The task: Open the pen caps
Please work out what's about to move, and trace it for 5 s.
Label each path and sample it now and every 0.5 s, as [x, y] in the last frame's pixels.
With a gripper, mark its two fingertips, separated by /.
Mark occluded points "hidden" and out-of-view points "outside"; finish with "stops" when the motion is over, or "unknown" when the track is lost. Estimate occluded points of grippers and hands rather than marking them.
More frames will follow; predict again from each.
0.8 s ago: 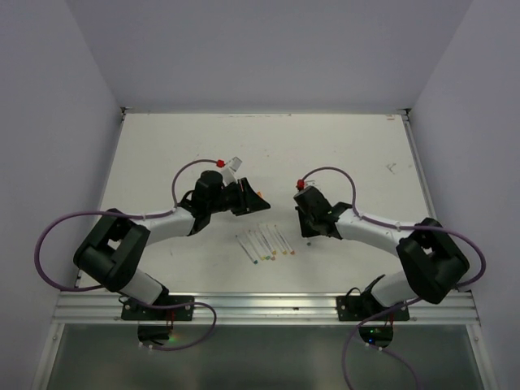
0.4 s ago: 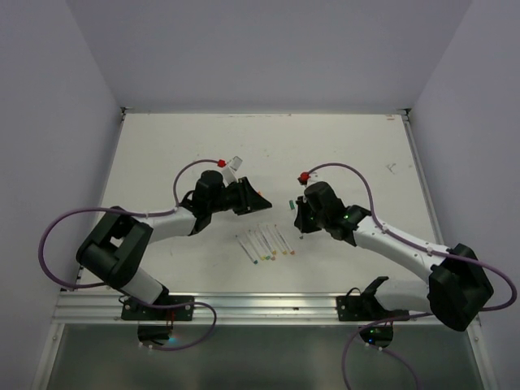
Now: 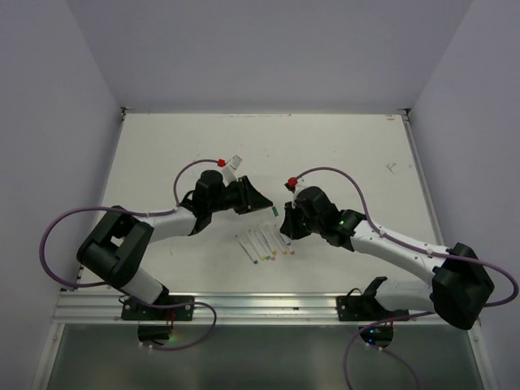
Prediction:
white pen with green end: [283, 228] [276, 231] [272, 228] [271, 227] [269, 229] [277, 243] [293, 235] [300, 230] stops
dark green pen cap: [275, 211] [268, 214] [265, 211] [265, 210] hidden hidden hidden hidden [275, 194] stops
robot's left gripper: [268, 204]/[272, 203] [268, 206]/[274, 204] [269, 207]/[273, 205] [271, 207]/[272, 206] [266, 211]/[267, 210] [250, 181]/[251, 180] [265, 176]/[266, 175] [273, 186]/[274, 186] [267, 194]/[272, 193] [262, 190]/[276, 188] [264, 180]/[287, 180]
robot's right gripper: [282, 230]/[283, 229] [275, 232]/[275, 231] [272, 228]/[273, 228] [270, 226]/[271, 226] [266, 232]/[267, 232] [275, 247]/[276, 247] [299, 231]/[299, 231] [305, 228]/[305, 228] [306, 229]/[306, 229] [306, 232]/[308, 232] [299, 237]/[327, 235]

